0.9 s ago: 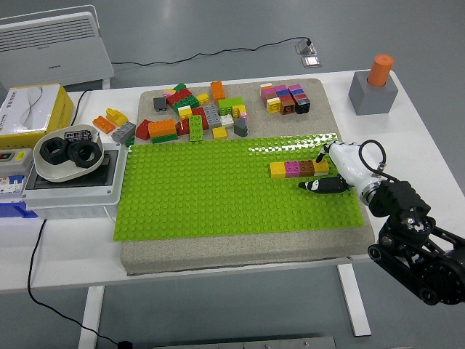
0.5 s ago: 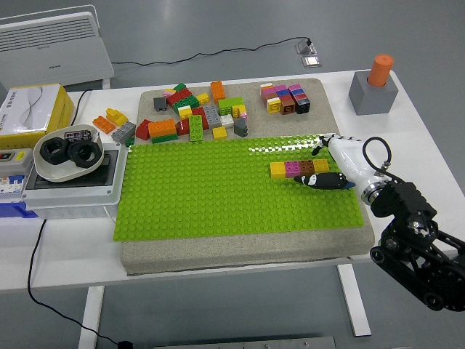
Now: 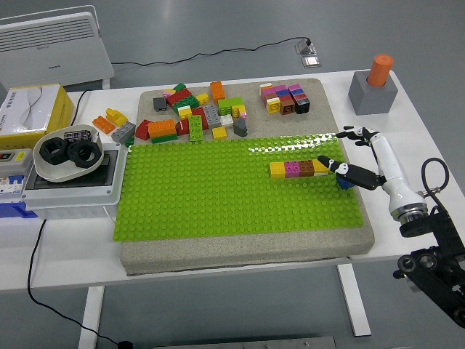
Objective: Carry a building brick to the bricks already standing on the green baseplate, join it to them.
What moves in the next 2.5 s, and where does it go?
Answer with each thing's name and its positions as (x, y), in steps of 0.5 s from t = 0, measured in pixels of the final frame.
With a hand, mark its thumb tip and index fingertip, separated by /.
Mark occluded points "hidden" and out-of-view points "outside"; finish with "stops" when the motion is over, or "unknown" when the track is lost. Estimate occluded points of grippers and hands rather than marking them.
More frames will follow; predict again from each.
white and black robot hand: (319, 158)/(336, 136) (361, 119)/(375, 111) (366, 122)/(377, 116) (355, 129)/(365, 122) (349, 133)/(358, 126) (349, 130)/(358, 122)

